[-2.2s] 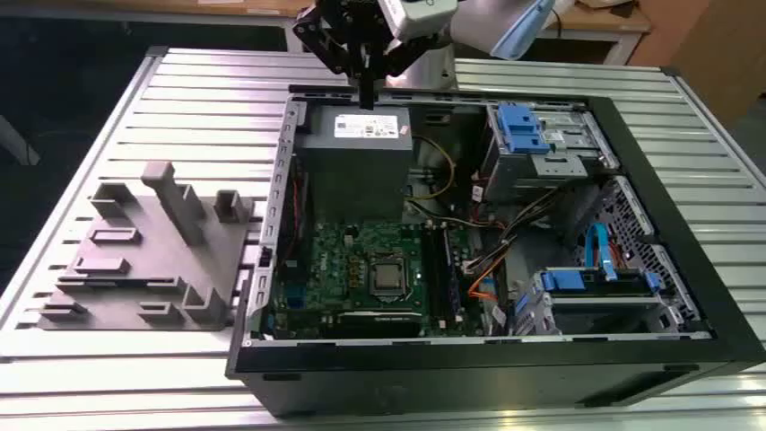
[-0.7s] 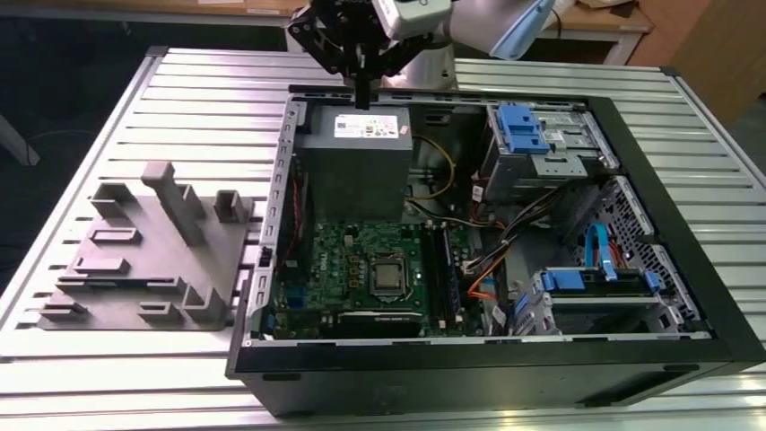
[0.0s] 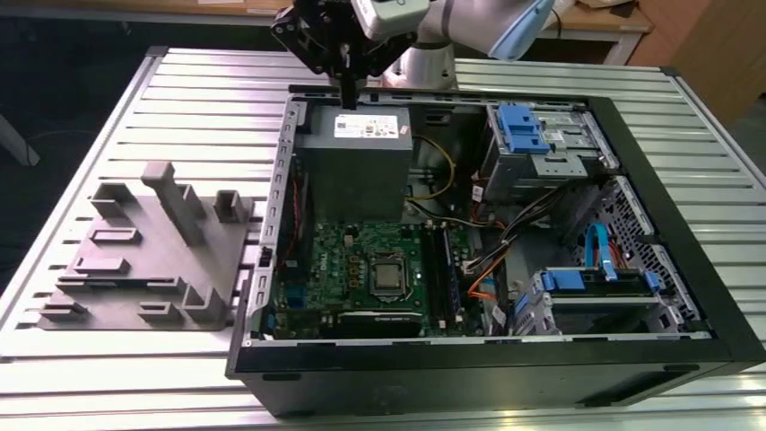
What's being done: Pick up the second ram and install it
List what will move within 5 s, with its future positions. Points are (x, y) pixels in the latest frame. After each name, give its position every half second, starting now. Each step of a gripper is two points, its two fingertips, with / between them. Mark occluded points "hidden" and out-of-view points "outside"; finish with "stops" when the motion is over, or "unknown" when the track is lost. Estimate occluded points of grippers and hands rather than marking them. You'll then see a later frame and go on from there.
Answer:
gripper: (350, 114)/(350, 114) (339, 115)/(339, 115) (328, 115)/(328, 115) (319, 116)/(319, 116) (311, 116)/(311, 116) (302, 116)/(302, 116) (294, 117)/(294, 117) (287, 117)/(287, 117) (279, 117)/(279, 117) (271, 118)/(271, 118) (263, 118)/(263, 118)

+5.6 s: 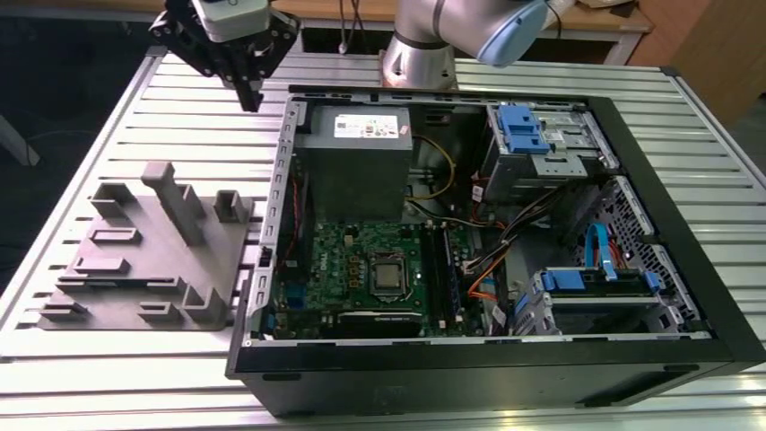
gripper: (253, 119)/(253, 119) (244, 119)/(244, 119) (236, 120)/(236, 120) (227, 121)/(227, 121) (214, 122)/(214, 122) (199, 124)/(199, 124) (184, 128)/(184, 128) (172, 134)/(172, 134) (162, 141)/(162, 141) (152, 148)/(152, 148) (142, 155)/(142, 155)

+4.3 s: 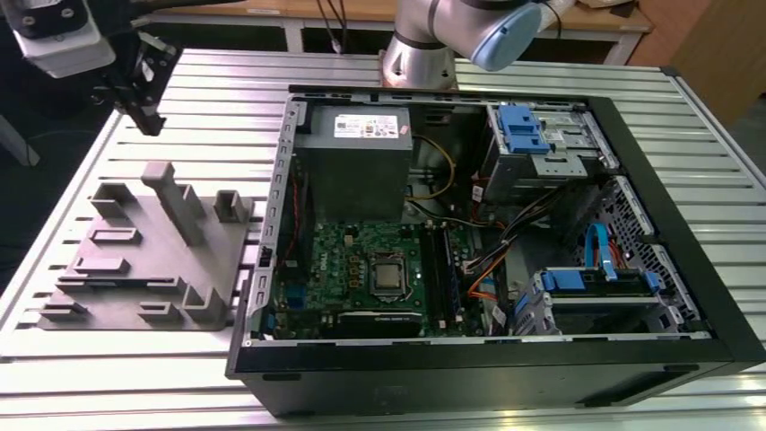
gripper: (156, 145)/(156, 145) (146, 152)/(146, 152) (136, 160)/(136, 160) (127, 169)/(127, 169) (119, 177)/(119, 177) (112, 187)/(112, 187) (104, 196)/(104, 196) (96, 206)/(96, 206) (88, 216)/(88, 216) (80, 220)/(80, 220) (76, 222)/(76, 222)

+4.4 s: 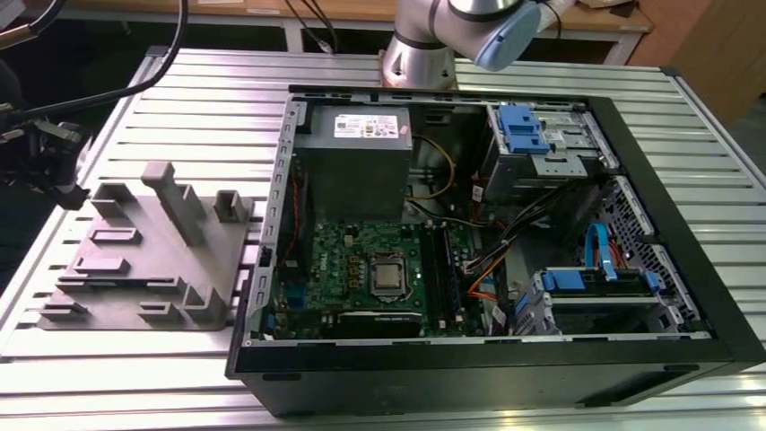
gripper: (81, 220)/(81, 220) (76, 222)/(76, 222) (76, 223)/(76, 223) (76, 224)/(76, 224) (74, 228)/(74, 228) (74, 232)/(74, 232) (78, 236)/(78, 236) (82, 240)/(82, 240) (85, 243)/(85, 243) stops

